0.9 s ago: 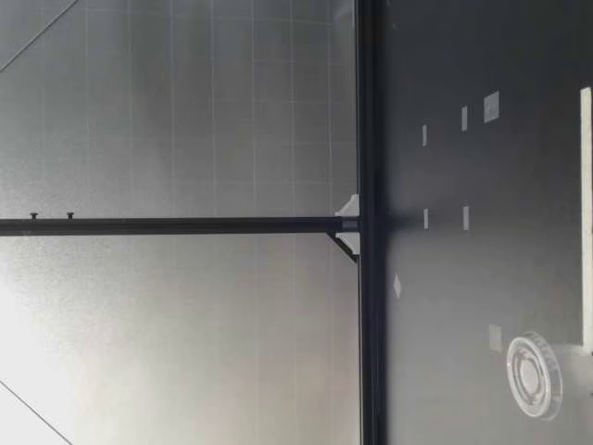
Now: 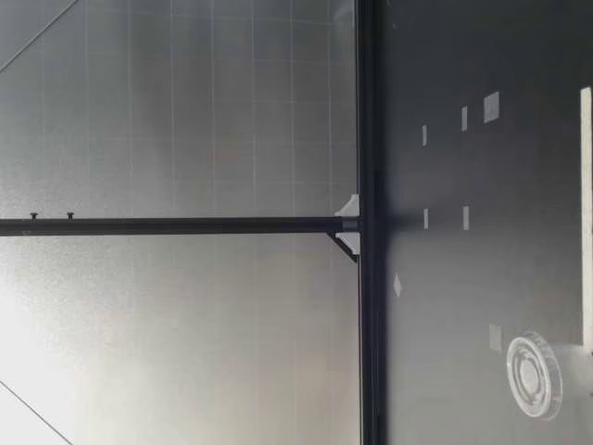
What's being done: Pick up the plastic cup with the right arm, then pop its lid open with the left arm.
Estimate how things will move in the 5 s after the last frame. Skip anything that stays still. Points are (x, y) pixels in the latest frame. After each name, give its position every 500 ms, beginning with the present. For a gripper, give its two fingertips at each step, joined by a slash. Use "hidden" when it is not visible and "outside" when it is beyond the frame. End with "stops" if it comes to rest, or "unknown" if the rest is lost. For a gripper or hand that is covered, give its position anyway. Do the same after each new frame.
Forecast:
clear plastic cup with lid: (543, 375) (543, 375) (543, 375) (544, 376) (545, 377) (546, 378) (550, 383) (553, 389) (554, 393) (489, 375) (381, 342)
right gripper: outside outside (509, 292)/(491, 278) (526, 309)/(508, 293) (555, 339)/(536, 317) (584, 368)/(563, 342) (591, 378)/(572, 352) (591, 384)/(576, 358) (591, 391)/(575, 364) (526, 378)/(513, 354) (416, 352)/(411, 333)
left gripper: outside outside (456, 431)/(446, 422) (471, 426)/(460, 417) (496, 418)/(485, 410) (521, 410)/(509, 402) (534, 411)/(520, 403) (543, 414)/(528, 406) (545, 416)/(527, 407) (480, 406)/(484, 398) (373, 388)/(412, 383)

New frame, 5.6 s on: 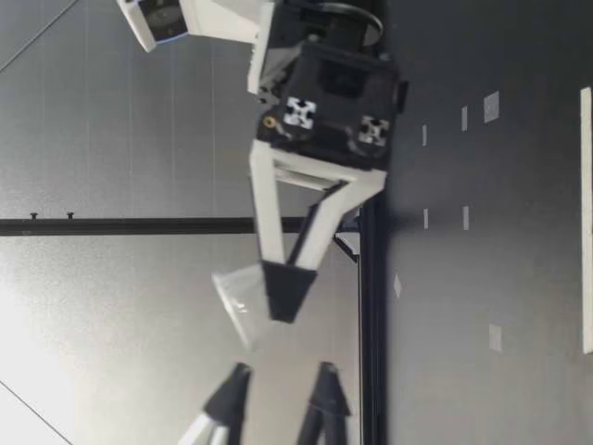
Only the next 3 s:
clear plastic cup with lid: (252, 303) (257, 318) (377, 301) (300, 297) (266, 296) stops
right gripper: (283, 321)/(288, 307) (288, 334)/(291, 319) (421, 325)/(408, 312) (340, 324)/(336, 311) (299, 326)/(300, 312) (303, 327)/(303, 313) (305, 327)/(305, 313)
left gripper: (244, 366)/(327, 364) (182, 360)/(275, 350) (140, 363)/(238, 344) (228, 365)/(273, 347) (296, 373)/(293, 355) (302, 377)/(296, 357) (303, 377)/(296, 357)

